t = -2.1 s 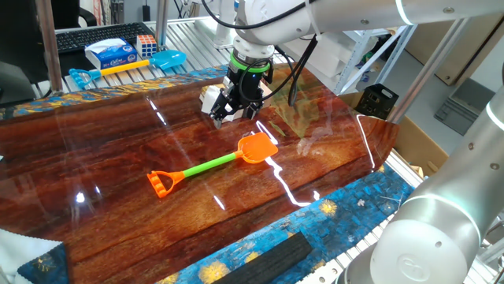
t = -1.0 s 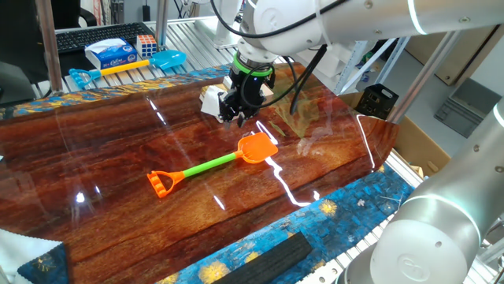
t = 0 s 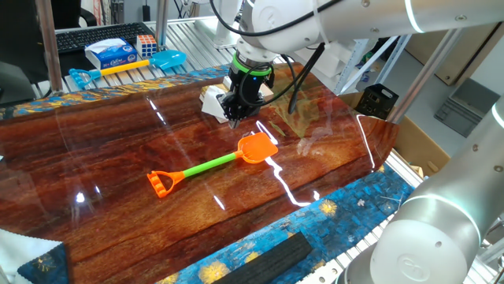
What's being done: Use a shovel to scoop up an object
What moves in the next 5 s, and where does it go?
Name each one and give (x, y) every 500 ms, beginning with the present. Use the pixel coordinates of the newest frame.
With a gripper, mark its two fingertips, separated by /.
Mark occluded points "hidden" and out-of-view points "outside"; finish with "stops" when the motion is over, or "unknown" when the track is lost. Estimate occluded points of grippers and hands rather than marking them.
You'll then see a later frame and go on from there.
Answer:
gripper: (231, 127)/(231, 127) (231, 127)/(231, 127) (231, 127)/(231, 127) (227, 133)/(227, 133) (223, 139)/(223, 139) (219, 142)/(222, 143) (208, 145)/(220, 152) (203, 150)/(213, 160) (199, 154)/(208, 164) (196, 155)/(204, 165) (194, 155)/(202, 165)

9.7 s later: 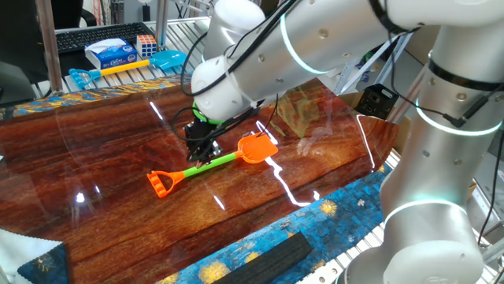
orange and green toy shovel: (214, 163) (214, 163) (214, 163) (214, 163) (214, 162) (213, 162) (212, 161) (210, 161) (209, 160) (209, 156) (208, 153)

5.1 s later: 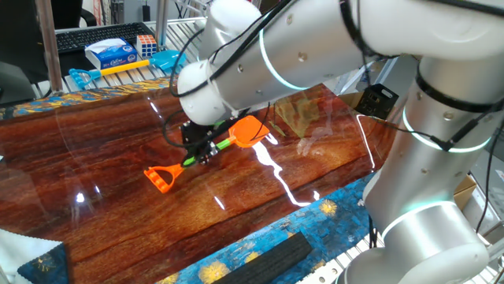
orange and green toy shovel: (207, 152) (199, 146) (187, 135) (176, 123) (169, 115) (166, 113) (165, 111) (165, 110) (165, 111) (155, 105) (148, 102)
gripper: (190, 159)/(193, 162) (180, 151)/(183, 154) (165, 137)/(168, 140) (156, 124)/(159, 128) (147, 118)/(150, 122) (146, 115)/(148, 119) (145, 115)/(148, 118) (145, 115)/(148, 118) (146, 115)/(149, 118) (136, 109)/(139, 112) (126, 103)/(128, 107)

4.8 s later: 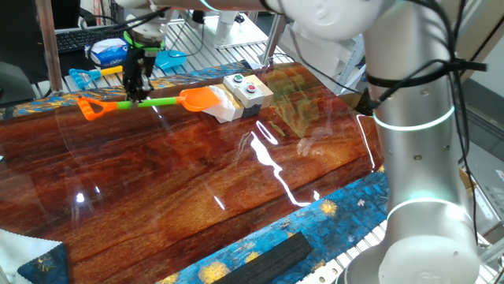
orange and green toy shovel: (150, 103) (146, 102) (142, 102) (138, 102) (137, 103) (138, 104) (140, 105) (144, 105) (147, 105) (152, 106) (158, 106)
gripper: (131, 105)/(133, 109) (125, 102)/(126, 106) (120, 100)/(122, 104) (120, 102)/(122, 105) (119, 103)/(121, 106) (120, 105)/(122, 109) (124, 106)/(126, 109) (128, 104)/(130, 108) (132, 105)/(134, 109) (135, 105)/(138, 109) (140, 105)/(142, 109)

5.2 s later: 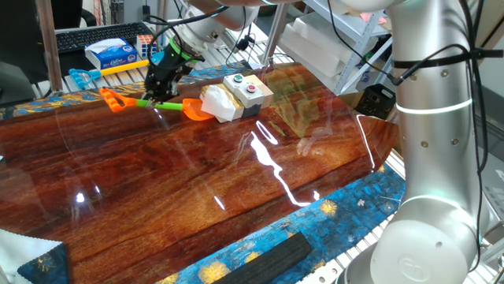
orange and green toy shovel: (161, 106) (167, 104) (174, 103) (173, 103) (171, 103) (171, 105) (174, 114) (173, 118) stops
white and yellow tissue pack: (221, 103) (221, 100) (221, 98) (220, 95) (219, 93) (219, 92) (225, 100) (227, 103) stops
gripper: (145, 104)/(147, 108) (152, 104)/(155, 108) (159, 104)/(162, 107) (161, 104)/(163, 107) (158, 104)/(161, 107) (154, 110)/(157, 113) (159, 120)/(162, 123) (158, 121)/(161, 125) (156, 121)/(159, 124) (158, 121)/(161, 124) (160, 123)/(163, 126)

